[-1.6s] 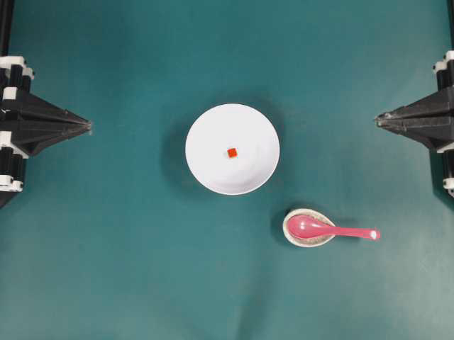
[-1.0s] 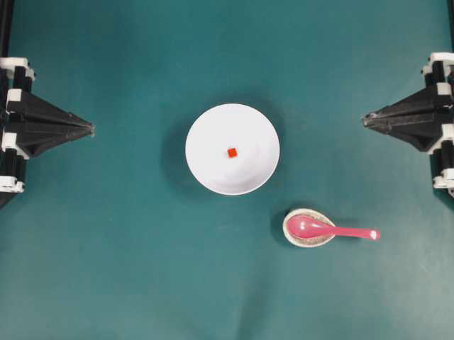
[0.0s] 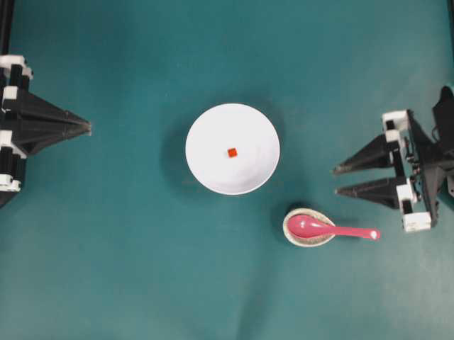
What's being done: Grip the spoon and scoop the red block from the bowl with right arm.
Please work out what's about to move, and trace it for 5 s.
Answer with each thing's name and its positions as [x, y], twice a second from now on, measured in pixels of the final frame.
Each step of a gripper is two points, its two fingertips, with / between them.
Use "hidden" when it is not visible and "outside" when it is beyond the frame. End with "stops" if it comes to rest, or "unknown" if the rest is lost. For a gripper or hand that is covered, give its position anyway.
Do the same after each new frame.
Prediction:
robot's left gripper: [73, 111]/[72, 120] [73, 111]/[72, 120] [73, 111]/[73, 120] [75, 112]/[74, 120] [75, 112]/[74, 120] [75, 112]/[74, 120] [75, 112]/[74, 120] [75, 112]/[74, 120] [85, 116]/[84, 124] stops
robot's right gripper: [344, 205]/[337, 165] [351, 240]/[348, 206] [358, 250]/[355, 216] [356, 248]/[355, 214] [362, 255]/[359, 221] [358, 247]/[356, 213] [357, 246]/[355, 212] [356, 246]/[354, 212] [356, 244]/[354, 214] [356, 243]/[354, 218] [357, 244]/[354, 219]

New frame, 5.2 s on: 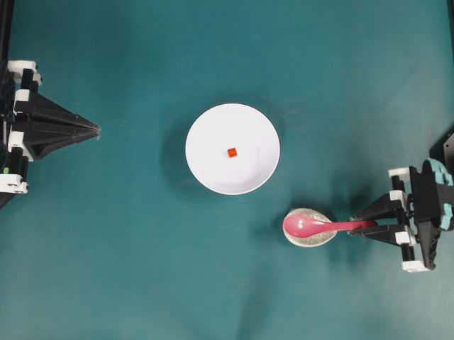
pink spoon: [323, 226] [305, 194] [281, 155] [261, 145] [251, 136] [262, 144] [262, 149] [258, 149] [255, 150] [251, 151] [229, 146]
small red block: [232, 152] [232, 152] [232, 152] [232, 152] [232, 152] [232, 152] [232, 152] [230, 152] [228, 152] [225, 152] [203, 147]
robot's left gripper: [85, 116]/[84, 124] [84, 115]/[84, 123] [85, 115]/[84, 123] [84, 116]/[83, 124] [81, 116]/[80, 123] [81, 116]/[80, 124] [79, 116]/[78, 124] [76, 116]/[76, 124] stops
robot's right gripper: [355, 242]/[352, 216] [341, 215]/[340, 187] [320, 172]/[319, 144] [295, 134]/[296, 111] [281, 143]/[288, 125] [283, 160]/[288, 136] [285, 156]/[290, 132] [276, 157]/[280, 133] [277, 161]/[281, 137] [270, 160]/[274, 136] [248, 155]/[252, 131]

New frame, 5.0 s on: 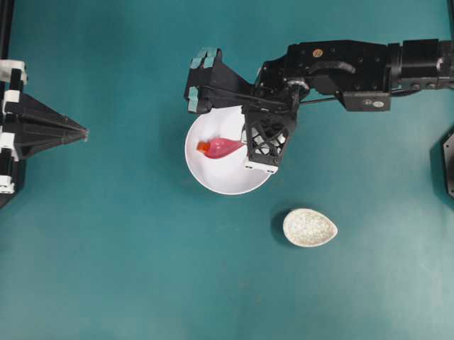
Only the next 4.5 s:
pink spoon: [228, 146] [227, 150] [234, 154] [249, 153] [253, 145] [241, 137] [240, 131] [242, 127] stops
small red block: [203, 147] [205, 150] [210, 154] [230, 150] [233, 142] [221, 133] [219, 126] [221, 122] stops
robot's right gripper: [248, 155]/[252, 131] [246, 160]/[250, 136] [254, 168]/[259, 144] [276, 171]/[281, 147] [283, 163]/[288, 139] [270, 156]/[275, 131] [276, 150]/[280, 123] [277, 147]/[281, 120] stops

